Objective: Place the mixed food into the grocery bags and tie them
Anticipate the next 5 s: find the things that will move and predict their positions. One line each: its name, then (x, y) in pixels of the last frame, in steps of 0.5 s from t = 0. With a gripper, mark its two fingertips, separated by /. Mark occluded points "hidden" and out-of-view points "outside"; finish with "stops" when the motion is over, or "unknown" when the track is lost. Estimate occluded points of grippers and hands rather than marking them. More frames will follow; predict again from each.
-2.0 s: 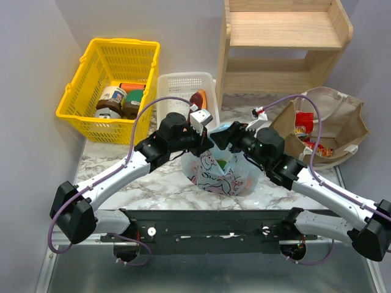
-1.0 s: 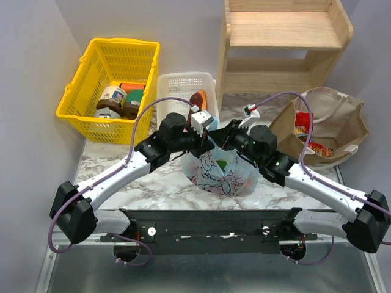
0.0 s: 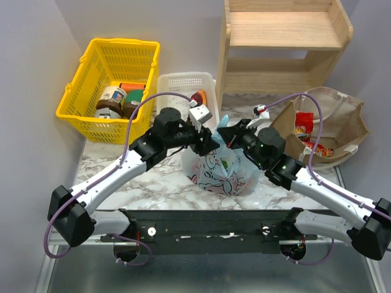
robot's left gripper: (213, 135)/(220, 145) (221, 134)/(225, 140) (225, 138)/(225, 138) (222, 137)/(222, 137) (222, 137)/(222, 137) (222, 138)/(222, 138) (221, 141)/(221, 141) (222, 144)/(222, 144) stops
robot's right gripper: (219, 128)/(219, 128) (224, 128)/(224, 128) (224, 134)/(225, 134) (229, 117)/(247, 111) (221, 123)/(233, 117) (221, 126)/(221, 126) (219, 143)/(219, 143) (220, 147)/(220, 146) (219, 151)/(231, 137) (221, 131)/(235, 122) (221, 139)/(229, 135)

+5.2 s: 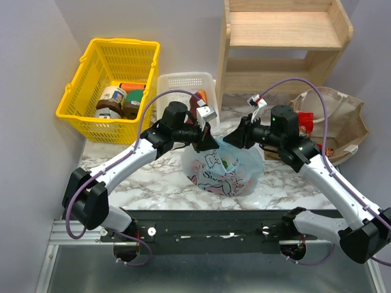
robot's left gripper: (220, 146)/(220, 146) (221, 146)/(221, 146) (221, 146)/(221, 146) (222, 149)/(223, 150) (220, 151)/(223, 156) (224, 148)/(226, 151) (228, 147)/(228, 147) (225, 149)/(225, 149) (223, 150)/(223, 150) stops
robot's right gripper: (224, 138)/(227, 137) (221, 144)/(222, 144) (220, 156)/(221, 155) (222, 156)/(224, 155) (223, 156)/(224, 154) (223, 156)/(224, 155) (222, 157)/(225, 154) (224, 144)/(238, 129) (218, 148)/(227, 135) (219, 156)/(228, 145) (217, 156)/(226, 148)

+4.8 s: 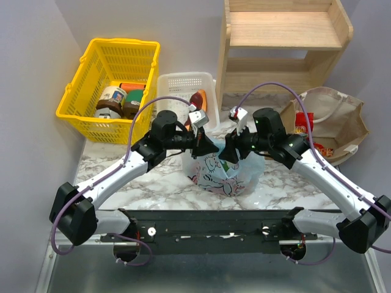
robot's left gripper: (220, 149)/(220, 149) (219, 149)/(219, 149) (220, 148)/(220, 148) (223, 148)/(223, 148) (218, 145)/(218, 145) (216, 145)/(216, 145) (214, 143)/(214, 143) (214, 146)/(214, 146) (214, 144)/(214, 144) (214, 149)/(214, 149) (218, 152)/(218, 152)
robot's right gripper: (219, 156)/(227, 147) (217, 155)/(224, 149) (222, 150)/(222, 150) (228, 148)/(228, 148) (231, 140)/(241, 134) (225, 135)/(229, 132) (219, 154)/(220, 149) (217, 160)/(219, 154) (213, 165)/(214, 161) (213, 165)/(215, 158) (212, 165)/(214, 157)

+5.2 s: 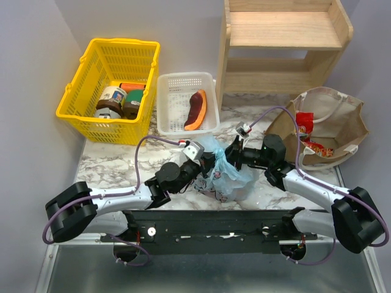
light blue plastic bag: (221, 170) (220, 170) (219, 170) (220, 170) (220, 170) (223, 166) (227, 162) (231, 158) (229, 155) (221, 155) (215, 154)
robot's left gripper: (219, 153)/(219, 153) (212, 150)/(218, 155) (193, 138)/(202, 145) (203, 156)/(209, 163) (207, 152)/(211, 155) (208, 151)/(208, 151) (199, 149)/(199, 149) (194, 143)/(194, 143) (184, 144)/(184, 144) (175, 145)/(175, 145) (168, 148)/(168, 148)
robot's right gripper: (212, 165)/(214, 157) (214, 160)/(214, 160) (215, 159)/(215, 159) (215, 159)/(215, 159) (215, 159)/(215, 159) (221, 154)/(221, 154) (239, 146)/(239, 146) (244, 137)/(244, 137) (252, 133)/(252, 133) (249, 134)/(249, 134) (247, 137)/(247, 137)

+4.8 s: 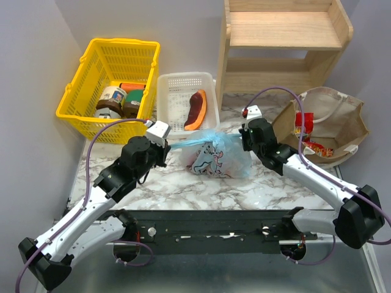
light blue plastic bag: (216, 154) (215, 154) (215, 154) (215, 154) (216, 156) (221, 161) (221, 161) (221, 160) (222, 160) (233, 128) (257, 110)
robot's left gripper: (169, 146)/(169, 146) (167, 148)/(167, 148) (165, 149)/(165, 149) (164, 148)/(164, 148) (164, 148)/(164, 148) (151, 139)/(171, 150) (156, 108)/(177, 115) (162, 112)/(181, 118) (161, 114)/(180, 121) (159, 111)/(179, 118) (158, 111)/(178, 117)
robot's right gripper: (247, 136)/(247, 136) (248, 138)/(248, 138) (249, 139)/(249, 139) (249, 139)/(249, 139) (249, 138)/(249, 138) (240, 139)/(258, 131) (217, 143)/(231, 134) (209, 154)/(224, 142) (213, 155)/(220, 150) (223, 121)/(223, 121) (287, 79)/(287, 79)

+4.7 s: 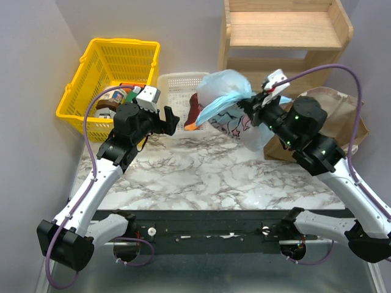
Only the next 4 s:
light blue plastic bag: (239, 109) (270, 110) (302, 112) (333, 114) (330, 117) stops
robot's left gripper: (159, 111)/(179, 117) (157, 110)/(177, 116) (156, 110)/(176, 116) (157, 110)/(177, 116) (158, 111)/(177, 117) (158, 111)/(177, 117) (131, 107)/(153, 107) (110, 104)/(133, 101) (107, 106)/(131, 102)
robot's right gripper: (242, 97)/(242, 97) (328, 78)/(328, 78) (344, 100)/(344, 100) (338, 122)/(338, 122) (326, 126)/(326, 126) (312, 123)/(327, 133) (306, 105)/(329, 112) (291, 109)/(315, 106) (289, 108)/(312, 104)

